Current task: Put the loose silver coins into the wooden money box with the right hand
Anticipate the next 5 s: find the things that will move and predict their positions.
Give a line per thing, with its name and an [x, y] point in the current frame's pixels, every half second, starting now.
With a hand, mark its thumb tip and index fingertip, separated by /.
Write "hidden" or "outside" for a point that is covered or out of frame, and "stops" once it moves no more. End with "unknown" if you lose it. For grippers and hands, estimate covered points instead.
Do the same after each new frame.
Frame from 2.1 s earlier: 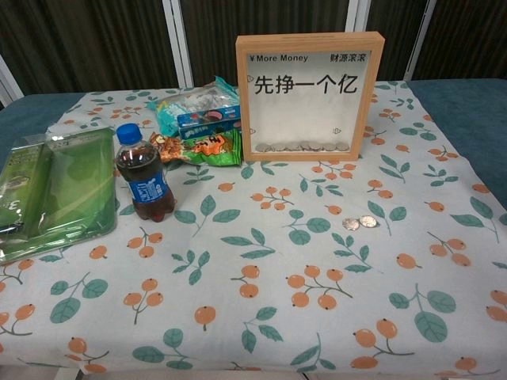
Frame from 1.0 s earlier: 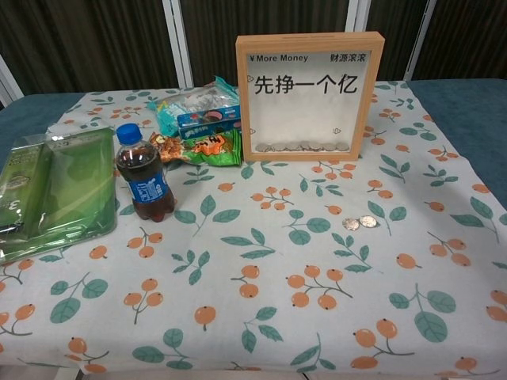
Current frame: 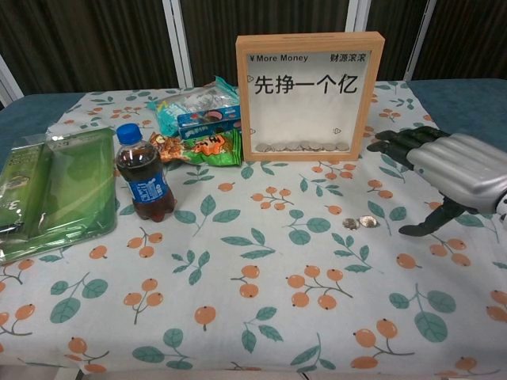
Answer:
silver coin: [368, 222] [368, 222] [368, 222] [368, 222] [370, 223] [374, 225] [376, 226] [373, 225] [372, 222] [373, 206] [365, 116]
right robot hand: [400, 230]/[368, 148] [387, 226]/[355, 176] [383, 236]/[360, 204] [380, 237]/[363, 215] [379, 235]/[366, 220] [378, 231]/[370, 224] [375, 230]/[372, 224] [373, 229]/[369, 221] [372, 225]/[370, 219] [370, 208]/[370, 203] [363, 118]/[364, 112]

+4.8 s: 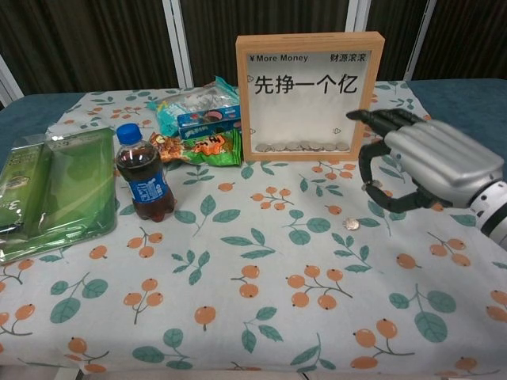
silver coin: [372, 186] [356, 11] hidden [331, 17] [323, 21] [318, 30] [328, 106] [334, 146] stops
right robot hand: [368, 188]/[368, 183] [354, 13]/[356, 6] [331, 0]/[331, 0] [335, 21]/[330, 13] [327, 25]/[323, 16] [322, 34]/[316, 24] [328, 28]/[316, 16] [362, 2]/[347, 0] [467, 134]/[438, 40] [412, 216]/[377, 141] [372, 239]/[349, 197]

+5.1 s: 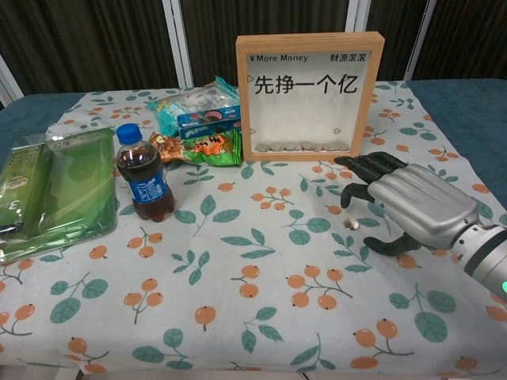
silver coin: [351, 224] [351, 224] [351, 224] [351, 223] [352, 223] [356, 223] [353, 223] [352, 219] [350, 177] [350, 9] hidden
right robot hand: [365, 241]/[345, 206] [359, 237]/[347, 215] [360, 233]/[349, 221] [359, 229]/[347, 223] [356, 226]/[349, 222] [356, 226]/[353, 222] [353, 228]/[348, 215] [352, 221]/[352, 216] [351, 179]/[351, 173] [353, 12]/[354, 4] outside

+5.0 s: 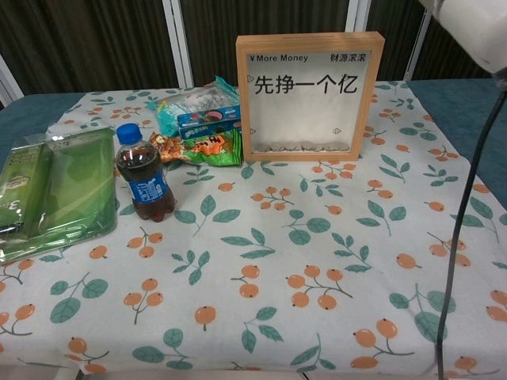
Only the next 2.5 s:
silver coin: hidden [312, 13] [308, 26] [306, 43] [301, 101] [299, 146]
right robot hand: outside [315, 17]/[312, 8] [312, 30]/[308, 21] [310, 34]/[306, 23] [317, 28]/[308, 13] [337, 2]/[324, 0]

